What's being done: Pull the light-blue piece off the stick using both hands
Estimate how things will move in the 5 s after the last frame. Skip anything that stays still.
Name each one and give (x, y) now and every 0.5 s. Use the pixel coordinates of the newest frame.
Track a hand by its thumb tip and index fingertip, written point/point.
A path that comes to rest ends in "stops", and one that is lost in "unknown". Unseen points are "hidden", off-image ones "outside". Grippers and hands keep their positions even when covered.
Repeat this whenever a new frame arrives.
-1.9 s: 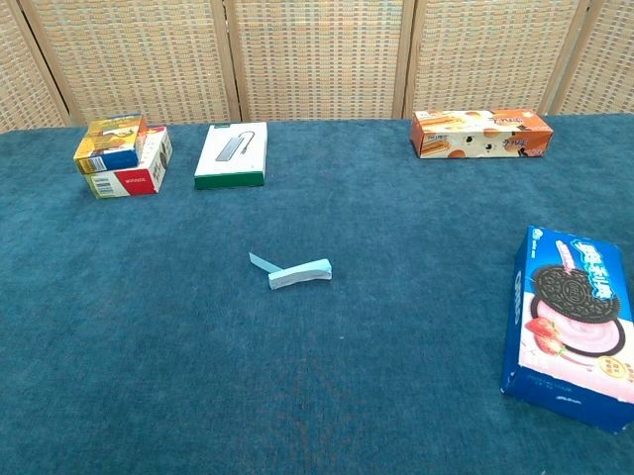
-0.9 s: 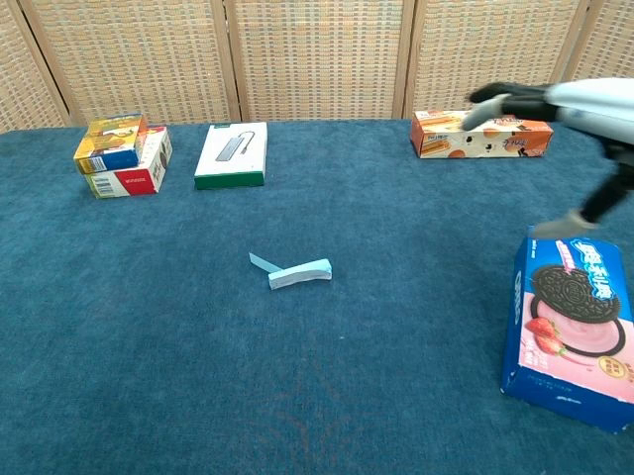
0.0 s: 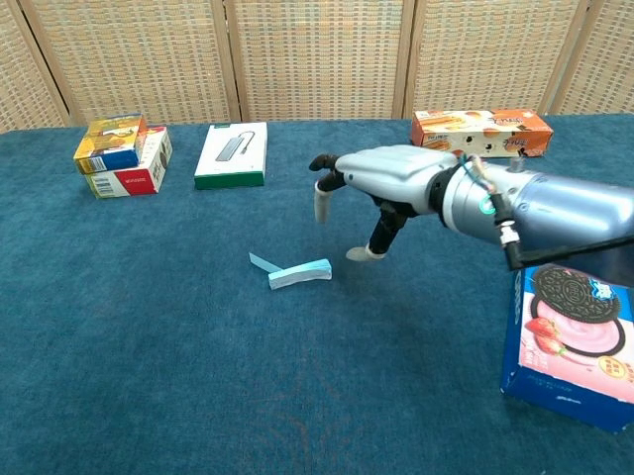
light-blue stick: (300, 274) (300, 274) (300, 274) (300, 274) (300, 274) (300, 261) (298, 240) (290, 237) (277, 249) (267, 249) (268, 247)
thin light-blue paper strip: (267, 265) (267, 265) (267, 265) (267, 265) (267, 265) (266, 252) (264, 229) (254, 227) (240, 241) (231, 243) (231, 243)
left robot hand: outside outside outside outside outside outside (0, 183)/(29, 80) (85, 211)/(121, 134) (169, 232)/(210, 179) (207, 233)/(227, 209) (215, 238)/(230, 220)
right robot hand: (349, 254)/(321, 221) (324, 269)/(303, 243) (310, 278)/(295, 259) (309, 281)/(296, 264) (313, 276)/(306, 265) (314, 261)/(309, 252) (314, 238)/(310, 231) (307, 235)/(302, 227) (294, 246)/(290, 239) (284, 246)/(280, 239) (286, 243)/(281, 236)

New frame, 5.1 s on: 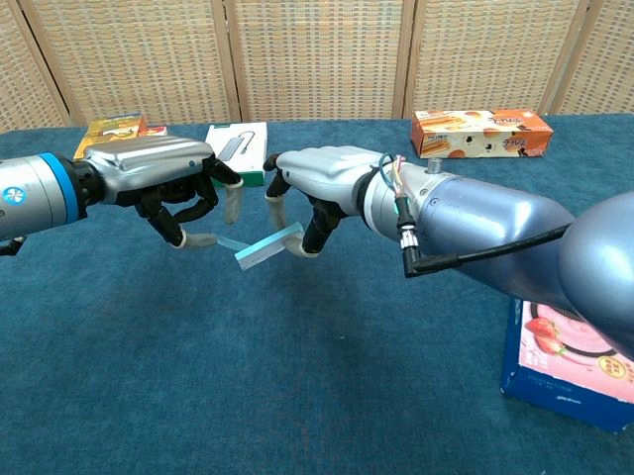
light-blue stick: (269, 246) (273, 245) (275, 245) (275, 248) (275, 245) (276, 243) (296, 242) (310, 239) (318, 236) (325, 260) (325, 260)
thin light-blue paper strip: (232, 243) (235, 245) (238, 243) (236, 246) (233, 246) (233, 242) (213, 236) (165, 226) (132, 187) (87, 267) (80, 296)
left robot hand: (215, 239)/(230, 222) (213, 238)/(228, 221) (219, 248)/(234, 231) (225, 252)/(233, 240) (230, 252)/(228, 244) (231, 248)/(226, 240) (203, 238)/(197, 234) (158, 226)/(153, 220) (121, 188)/(115, 181) (83, 213)/(123, 163) outside
right robot hand: (286, 242)/(281, 236) (289, 239)/(284, 233) (292, 240)/(288, 233) (291, 242)/(287, 235) (292, 240)/(288, 234) (294, 242)/(290, 235) (311, 238)/(307, 231) (325, 235)/(321, 227) (334, 231)/(329, 223) (334, 248)/(294, 153) (416, 177)/(370, 64)

